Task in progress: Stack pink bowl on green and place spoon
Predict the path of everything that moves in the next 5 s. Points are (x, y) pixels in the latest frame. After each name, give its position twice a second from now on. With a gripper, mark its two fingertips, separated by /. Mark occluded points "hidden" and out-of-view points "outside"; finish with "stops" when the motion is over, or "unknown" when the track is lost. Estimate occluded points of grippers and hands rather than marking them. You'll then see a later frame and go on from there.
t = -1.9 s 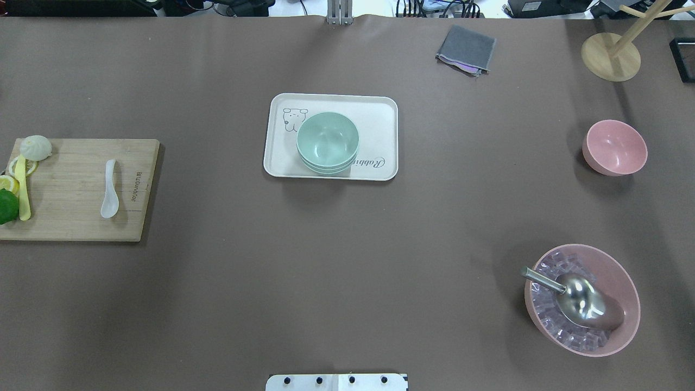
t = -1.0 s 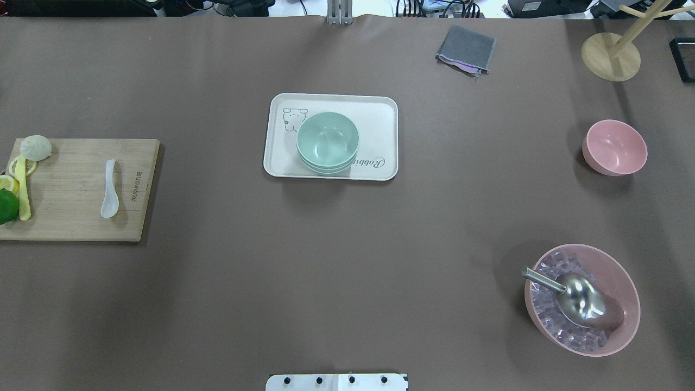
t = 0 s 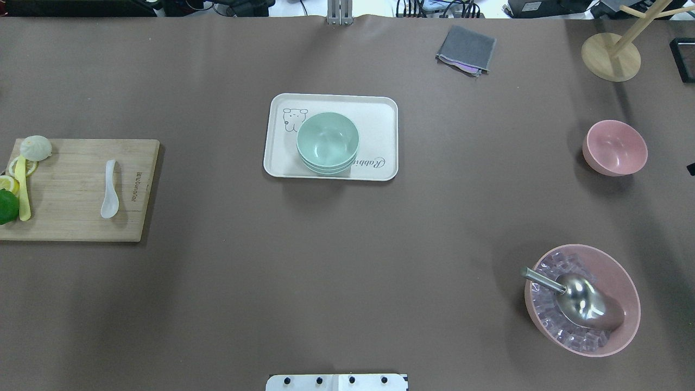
small pink bowl: (615, 148) (615, 148) (610, 148) (596, 148) (533, 115) (419, 110) (335, 118) (323, 128) (321, 130) (324, 134) (327, 138)
robot's left gripper: outside outside outside outside outside (52, 161)/(97, 155) (80, 167)/(121, 160) (79, 170)/(119, 163) (85, 174)/(123, 166) (102, 175)/(125, 168) (119, 174)/(122, 173)
robot's right gripper: (692, 172)/outside (627, 157)/(661, 154) (607, 156)/(632, 155) (612, 151)/(615, 151) (560, 126)/(563, 127) (434, 125)/(437, 126) (360, 136)/(362, 137) (348, 146)/(350, 148) (347, 148)/(350, 149) (338, 138)/(360, 150) (340, 120)/(377, 142)

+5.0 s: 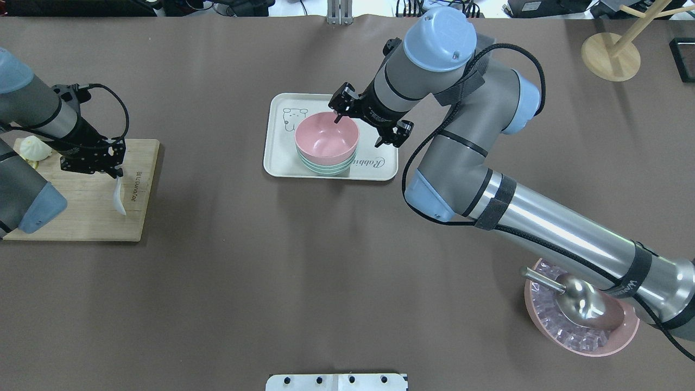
white soup spoon: (118, 194) (183, 165) (243, 143) (294, 136) (324, 130) stops
robot's left gripper: (119, 174)/(121, 173) (163, 155)/(165, 154) (252, 110)/(255, 108) (303, 98)/(305, 97) (314, 111)/(323, 107) (286, 117)/(317, 100) (148, 133)/(191, 128) outside outside outside outside
robot's right gripper: (339, 121)/(376, 143) (370, 114)/(407, 137) (462, 108)/(499, 126) (515, 115)/(551, 130) (529, 117)/(565, 132) (545, 115)/(581, 128) (622, 124)/(658, 126) (661, 140)/outside (668, 148)/outside stops

